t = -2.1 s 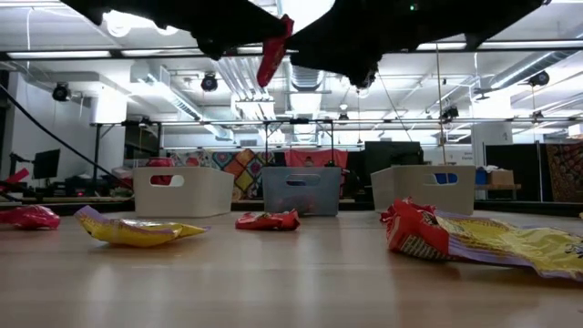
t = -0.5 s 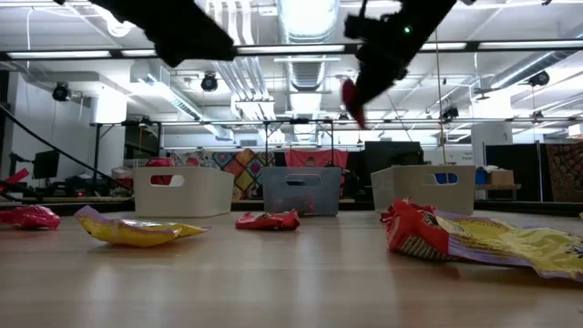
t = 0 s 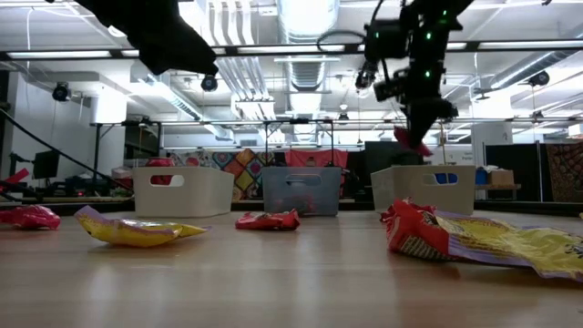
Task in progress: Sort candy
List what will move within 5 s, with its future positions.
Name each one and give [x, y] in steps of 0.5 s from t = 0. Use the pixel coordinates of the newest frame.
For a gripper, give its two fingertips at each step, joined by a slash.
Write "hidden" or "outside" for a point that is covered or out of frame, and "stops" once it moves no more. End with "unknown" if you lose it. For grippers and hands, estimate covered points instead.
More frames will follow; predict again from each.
red candy packet: [412, 141] [421, 170] hidden hidden hidden hidden hidden hidden hidden hidden hidden
robot's left gripper: [215, 70]/[214, 60] [215, 77]/[214, 68] [217, 93]/[216, 86] [217, 96]/[216, 89] [184, 84]/[170, 66] [44, 104]/outside outside outside outside outside outside
robot's right gripper: [414, 146]/[413, 146] [422, 173]/[422, 172] [419, 175]/[418, 172] [405, 158]/[405, 153] [399, 108]/[399, 113] [412, 88]/[406, 96] stops

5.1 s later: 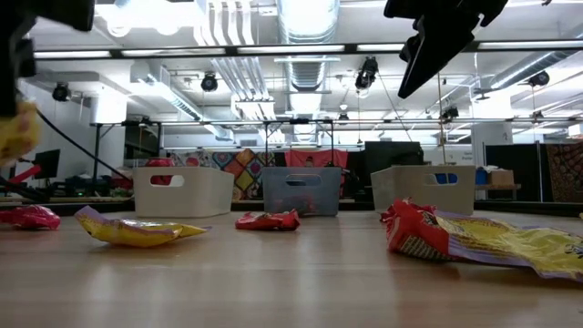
yellow candy packet: [11, 136] [69, 139] [127, 142] [185, 145] hidden hidden hidden hidden hidden hidden hidden
robot's left gripper: [12, 114]/[12, 114] [73, 72]/[73, 72] [170, 87]/[170, 87] [195, 136]/[195, 136] [200, 174]/[200, 174] [201, 177]/[202, 177] [199, 162]/[203, 161] [227, 68]/[227, 63] [225, 37]/[222, 30] [230, 50]/[230, 46] [228, 55]/[228, 52]
robot's right gripper: [409, 89]/[403, 96] [409, 88]/[403, 95] [409, 88]/[403, 95] [406, 86]/[400, 93] [406, 86]/[400, 93] [406, 86]/[400, 93] [405, 86]/[401, 94] [426, 87]/[429, 101] [505, 118]/[513, 127] [462, 153]/[475, 155] [414, 187]/[434, 185]

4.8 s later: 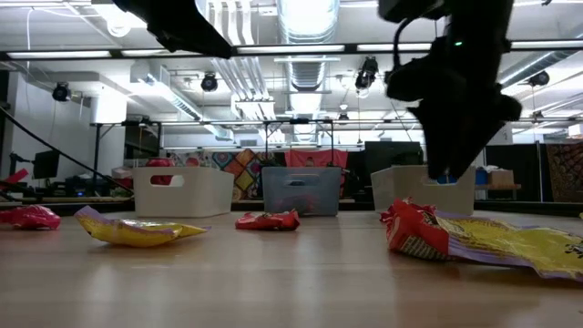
red candy packet: [406, 213] [406, 213] [406, 212] [382, 170] [353, 119] [378, 132] [435, 177] hidden hidden hidden hidden
robot's left gripper: [229, 54]/[228, 51] [225, 60]/[225, 57] [225, 62]/[224, 59] [227, 73]/[227, 71] [226, 76]/[227, 73] [224, 74]/[225, 69] [224, 74]/[224, 70] [223, 75]/[224, 71] [223, 75]/[223, 70] [218, 84]/[216, 79] [227, 79]/[215, 63]
robot's right gripper: [437, 176]/[455, 176] [409, 210]/[429, 205] [410, 225]/[419, 222] [409, 209]/[410, 208] [361, 125]/[362, 125] [386, 134]/[386, 134] [435, 174]/[436, 174] [436, 177]/[441, 175] [432, 173]/[440, 170] [415, 119]/[422, 120] [416, 82]/[419, 88]

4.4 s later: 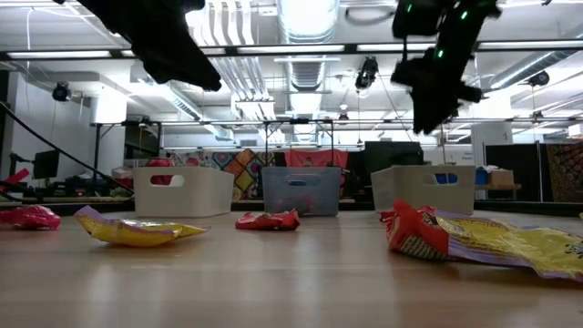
red candy packet: [268, 220] [268, 220] [268, 220] [269, 219] [272, 198] [276, 111] [283, 112] [294, 169] [299, 200] stops
robot's left gripper: [217, 86]/[217, 81] [223, 78]/[214, 65] [256, 148]/[242, 146] [267, 215]/[262, 226] [265, 221]/[263, 226] [278, 118]/[278, 117] [285, 116]/[287, 116] [290, 170]/[292, 170] [288, 170]/[294, 172] [292, 110]/[296, 108] [254, 72]/[253, 62]
robot's right gripper: [418, 132]/[426, 132] [412, 84]/[415, 90] [420, 81]/[421, 88] [419, 83]/[421, 90] [416, 85]/[418, 91] [415, 91]/[417, 97] [415, 90]/[416, 96] [415, 90]/[416, 96] [414, 90]/[417, 97] [434, 81]/[438, 93] [533, 147]/[537, 153]

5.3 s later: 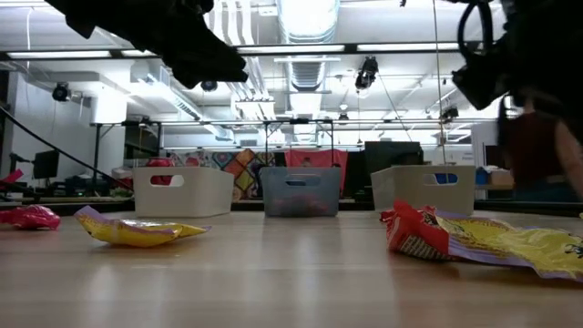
yellow candy packet: hidden hidden [563, 223] [478, 121] [393, 18] hidden [356, 1] hidden hidden [253, 93] [188, 149]
robot's left gripper: [246, 76]/[244, 66] [249, 79]/[247, 69] [252, 74]/[251, 62] [251, 63]/[249, 50] [242, 7]/outside outside outside outside outside [218, 86]/[218, 86] [184, 133]/[184, 133]
robot's right gripper: outside outside outside [486, 147]/[486, 147] outside outside outside outside outside [341, 38]/[340, 61] [340, 37]/[339, 60]

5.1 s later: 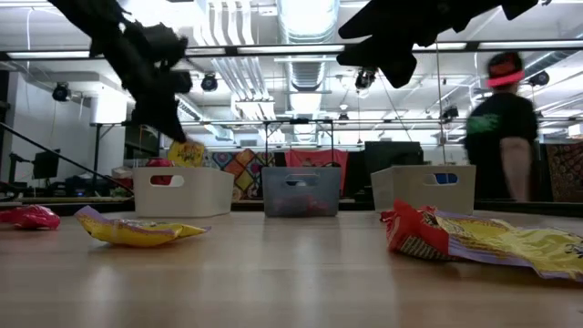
yellow candy packet: [185, 158] [170, 181] hidden hidden hidden hidden hidden hidden hidden hidden hidden
red candy packet: hidden hidden hidden hidden hidden hidden hidden hidden hidden [551, 153] [443, 113]
robot's left gripper: [182, 143]/[182, 143] [182, 173]/[182, 173] [180, 168]/[183, 166] [197, 127]/[199, 122] [212, 76]/[212, 70] [211, 76]/[211, 70] [210, 96]/[210, 92] [214, 93]/[214, 90] [217, 89]/[217, 85] [220, 88]/[221, 83] [232, 97]/[234, 92]
robot's right gripper: [340, 37]/[339, 60] [342, 40]/[340, 62] [344, 44]/[342, 66] [351, 48]/[351, 74] [432, 91]/[439, 117] outside outside outside outside [535, 153]/[540, 155] [433, 111]/[436, 113]

